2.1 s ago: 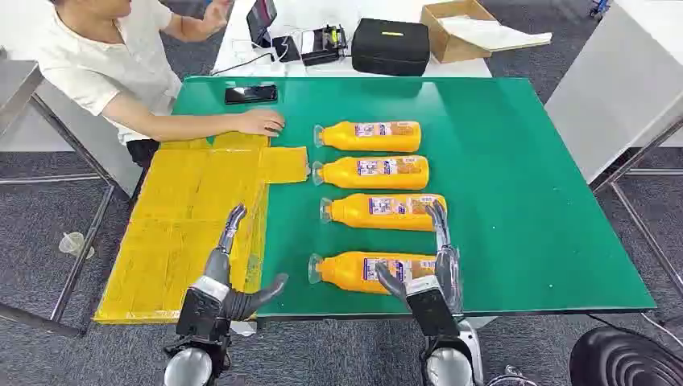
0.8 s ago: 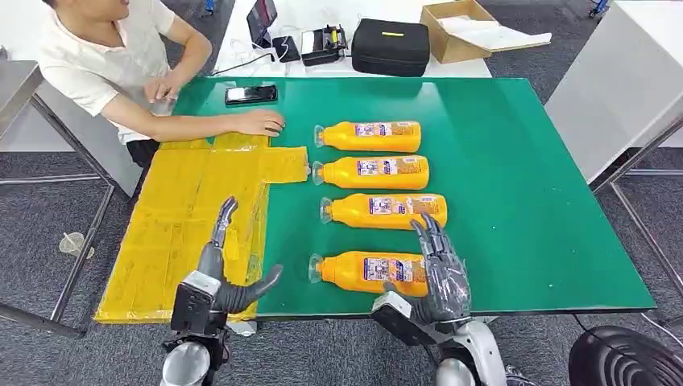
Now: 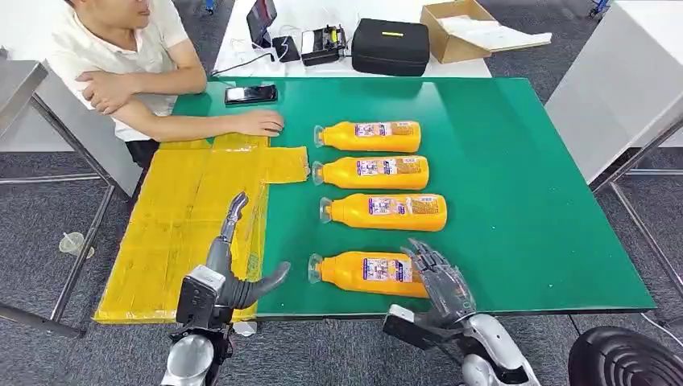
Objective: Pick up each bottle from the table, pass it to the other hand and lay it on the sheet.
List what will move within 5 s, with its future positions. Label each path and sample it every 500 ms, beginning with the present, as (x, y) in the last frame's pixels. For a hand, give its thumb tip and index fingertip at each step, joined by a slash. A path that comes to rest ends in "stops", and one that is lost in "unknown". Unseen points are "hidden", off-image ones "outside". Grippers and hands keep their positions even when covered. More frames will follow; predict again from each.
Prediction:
orange detergent bottle: (378, 272) (376, 269) (375, 268) (386, 259) (397, 250) (380, 265) (348, 256) (333, 235) (303, 231) (271, 241) (260, 236)
left robot hand: (288, 263)/(245, 194) (289, 263)/(245, 194) (289, 263)/(245, 194) (290, 264)/(247, 194) (290, 265)/(249, 193) (292, 270)/(260, 200) (291, 269)/(263, 204) (271, 262)/(234, 195) (280, 272)/(248, 216) (293, 275)/(272, 209) (283, 262)/(267, 202)
right robot hand: (397, 310)/(402, 247) (393, 304)/(398, 242) (391, 302)/(398, 241) (404, 287)/(411, 238) (418, 273)/(424, 235) (416, 293)/(408, 250) (379, 290)/(377, 241) (361, 278)/(372, 226) (334, 275)/(344, 221) (309, 284)/(316, 228) (296, 285)/(301, 228)
human hand on the right: (273, 112)/(285, 123) (273, 112)/(285, 123) (144, 26)/(128, 26) (135, 41)/(117, 41) (126, 55)/(106, 55) (128, 48)/(109, 48) (128, 43)/(109, 42) stops
human hand on the left: (78, 78)/(83, 95) (87, 71)/(92, 89) (85, 42)/(77, 64) (90, 66)/(77, 84) (94, 90)/(78, 104) (92, 84)/(75, 99) (92, 78)/(75, 93) stops

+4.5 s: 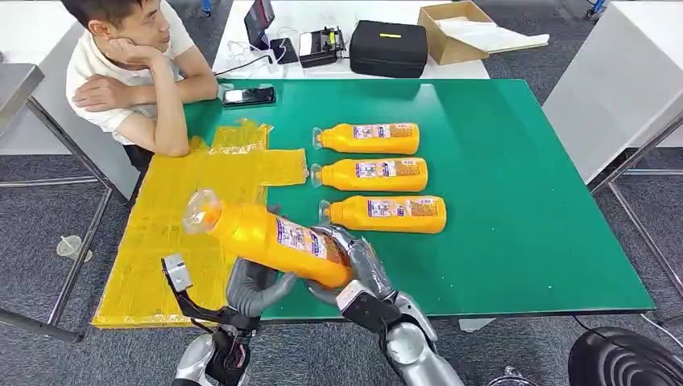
orange detergent bottle: (271, 241) (260, 236) (255, 229) (251, 223) (240, 225) (232, 236) (231, 241) (235, 229) stops
orange detergent bottle: (384, 213) (384, 213) (384, 213) (384, 213) (384, 213) (384, 213) (384, 213) (385, 213) (388, 214) (395, 216) (402, 219)
left robot hand: (293, 275)/(272, 209) (283, 262)/(267, 202) (278, 251)/(263, 198) (277, 246)/(254, 202) (269, 246)/(245, 207) (262, 250)/(248, 214) (259, 251)/(254, 217) (261, 242)/(259, 205) (283, 249)/(289, 207) (300, 258)/(306, 203) (318, 266)/(323, 199)
right robot hand: (309, 284)/(316, 228) (296, 285)/(301, 228) (287, 294)/(297, 230) (305, 299)/(321, 236) (353, 277)/(377, 229) (399, 251)/(448, 206) (405, 242)/(461, 195) (392, 244)/(423, 191) (400, 242)/(415, 189) (410, 239)/(425, 195) (421, 237)/(435, 200)
human hand on the right: (128, 42)/(109, 41) (128, 42)/(109, 41) (128, 42)/(109, 41) (128, 42)/(109, 41) (128, 42)/(109, 41) (129, 42)/(110, 41) (133, 42)/(114, 40) (155, 43)/(143, 44) (233, 58)/(244, 74) (267, 116)/(271, 132) (301, 173)/(297, 191)
human hand on the left: (92, 77)/(75, 92) (92, 77)/(75, 92) (92, 77)/(75, 92) (92, 76)/(75, 91) (92, 75)/(75, 90) (93, 75)/(76, 90) (95, 74)/(80, 89) (101, 69)/(88, 84) (105, 50)/(97, 64) (111, 50)/(101, 64) (117, 50)/(106, 64)

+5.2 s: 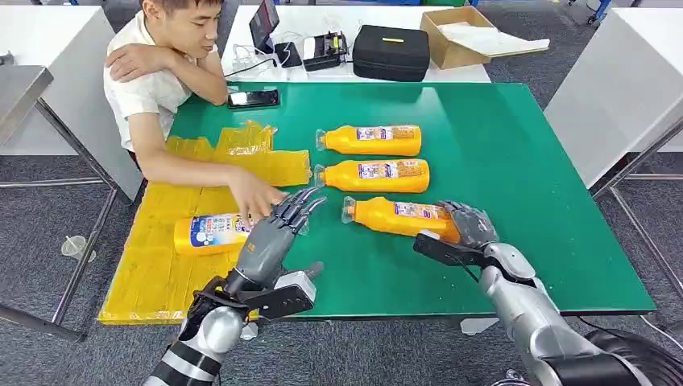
orange detergent bottle: (239, 231) (234, 176) (231, 132) stops
orange detergent bottle: (406, 219) (382, 215) (349, 214) (293, 220) (278, 215) (265, 201) (251, 210) (244, 227) (241, 238) stops
left robot hand: (321, 264)/(324, 196) (321, 257)/(311, 193) (322, 252)/(301, 191) (328, 253)/(303, 193) (317, 239)/(289, 179) (300, 222)/(260, 179) (273, 229)/(239, 187) (267, 241)/(247, 202) (267, 248)/(256, 211) stops
right robot hand: (424, 236)/(438, 203) (400, 246)/(411, 206) (370, 256)/(378, 209) (323, 267)/(327, 211) (303, 267)/(313, 214) (309, 279)/(328, 220) (412, 251)/(445, 208) (440, 235)/(478, 194) (442, 228)/(481, 187) stops
human hand on the right: (286, 198)/(269, 216) (267, 156)/(253, 175) (245, 117)/(237, 134) (221, 92)/(225, 100) (250, 84)/(259, 91) (262, 88)/(270, 96) stops
human hand on the left: (117, 48)/(106, 61) (107, 31)/(93, 42) (97, 18)/(82, 28) (93, 18)/(78, 27) (88, 24)/(73, 30) (89, 32)/(70, 41) (93, 30)/(72, 40) (96, 26)/(77, 36) stops

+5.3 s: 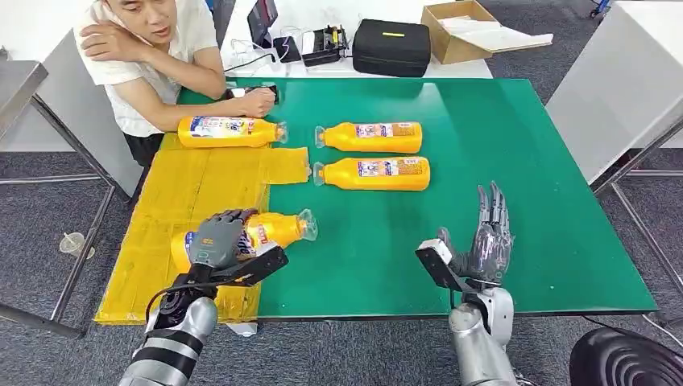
orange detergent bottle: (242, 239) (245, 240) (249, 242) (252, 243) (252, 243) (252, 243) (255, 243) (269, 242) stops
left robot hand: (267, 248)/(258, 211) (264, 253)/(260, 211) (262, 258)/(263, 211) (259, 263)/(265, 211) (259, 263)/(265, 211) (259, 263)/(265, 211) (261, 264)/(267, 211) (270, 268)/(280, 208) (273, 269)/(284, 209) (272, 267)/(282, 207) (268, 261)/(274, 199)
right robot hand: (442, 228)/(481, 187) (427, 225)/(460, 182) (413, 221)/(439, 178) (398, 218)/(418, 174) (398, 218)/(418, 174) (398, 218)/(418, 174) (399, 219)/(420, 176) (406, 227)/(426, 187) (406, 229)/(426, 188) (407, 231)/(426, 190) (410, 238)/(430, 194)
human hand on the right: (265, 91)/(272, 99) (259, 80)/(266, 89) (253, 69)/(259, 79) (248, 59)/(253, 68) (321, 146)/(316, 162) (330, 162)/(322, 178) (333, 157)/(327, 170) (334, 163)/(327, 180) (335, 165)/(329, 181) stops
human hand on the left: (98, 23)/(81, 32) (99, 23)/(82, 30) (100, 22)/(83, 28) (100, 21)/(84, 27) (108, 23)/(93, 32) (111, 30)/(97, 41) (113, 27)/(99, 38) (115, 26)/(101, 37) (113, 28)/(99, 41) stops

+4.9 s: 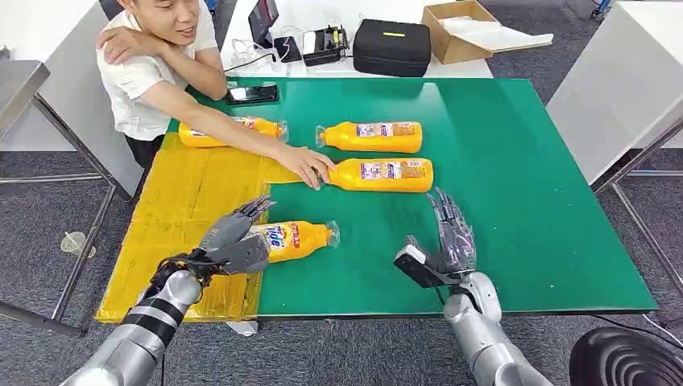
orange detergent bottle: (271, 242) (271, 242) (271, 242) (253, 220) (218, 172) (218, 156) stops
orange detergent bottle: (376, 175) (388, 196) (400, 218) (408, 231) (409, 232) (408, 231) (408, 228) (409, 226) (411, 220) (369, 200) (339, 179)
left robot hand: (267, 262)/(275, 200) (271, 257)/(270, 191) (276, 252)/(265, 182) (274, 241)/(247, 167) (263, 224)/(217, 146) (264, 220)/(215, 142) (266, 218)/(218, 140) (267, 219)/(221, 142) (269, 222)/(224, 147) (296, 259)/(263, 195) (303, 258)/(269, 198)
right robot hand: (410, 237)/(429, 194) (410, 241)/(434, 195) (411, 245)/(439, 197) (418, 254)/(443, 203) (434, 267)/(445, 214) (432, 259)/(441, 206) (424, 253)/(432, 205) (425, 250)/(432, 208) (430, 245)/(438, 206) (387, 241)/(398, 193) (352, 222)/(369, 174)
human hand on the right: (334, 166)/(329, 182) (343, 182)/(339, 196) (352, 197)/(349, 210) (324, 191)/(319, 206) (255, 157)/(245, 176) (251, 141)/(245, 160) (243, 115)/(241, 132) (237, 83)/(241, 95) (252, 90)/(258, 100) (258, 91)/(266, 100) (260, 91)/(268, 100)
human hand on the left: (111, 29)/(97, 42) (119, 36)/(107, 51) (127, 44)/(117, 60) (123, 44)/(114, 61) (106, 34)/(95, 48) (99, 24)/(87, 36) (99, 24)/(87, 35) (101, 26)/(90, 39) stops

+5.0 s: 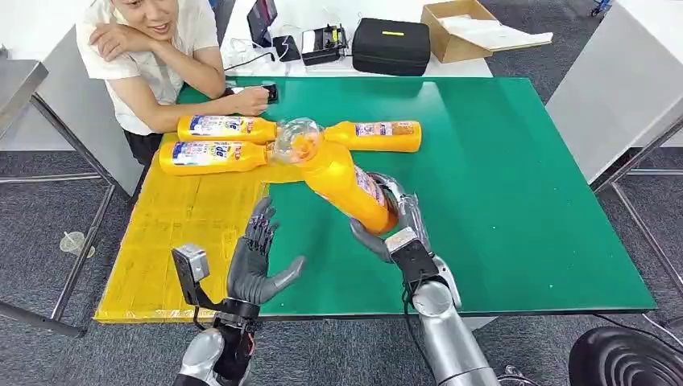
orange detergent bottle: (339, 179) (300, 194) (286, 208) (273, 220) (262, 227) (250, 234) (239, 239) (229, 237) stops
orange detergent bottle: (369, 136) (369, 136) (369, 136) (369, 136) (369, 136) (369, 136) (369, 136) (369, 136) (371, 139) (381, 158) (386, 204)
left robot hand: (303, 258)/(269, 198) (299, 242)/(259, 183) (301, 239)/(263, 180) (299, 238)/(266, 179) (282, 250)/(264, 190) (265, 261)/(263, 200) (252, 268)/(262, 210) (254, 251)/(257, 214) (254, 245)/(255, 208) (255, 246)/(259, 207) (261, 251)/(267, 210)
right robot hand: (352, 222)/(369, 174) (321, 237)/(334, 188) (311, 249)/(321, 200) (311, 258)/(321, 208) (354, 253)/(376, 205) (397, 247)/(430, 201) (428, 241)/(473, 197) (412, 231)/(467, 190) stops
human hand on the right: (260, 91)/(268, 100) (261, 90)/(269, 99) (243, 77)/(249, 87) (236, 70)/(239, 82) (271, 90)/(270, 105) (307, 109)/(301, 128) (335, 125)/(327, 146) (336, 127)/(327, 146) (338, 131)/(329, 148) (344, 148)/(336, 164) (344, 188)/(333, 205)
human hand on the left: (100, 26)/(90, 41) (97, 27)/(86, 42) (95, 22)/(83, 34) (95, 18)/(82, 27) (100, 16)/(88, 25) (105, 13)/(94, 23) (109, 12)/(98, 22) (107, 14)/(95, 24) (106, 19)/(94, 32) (113, 27)/(104, 43) (125, 38)/(116, 55)

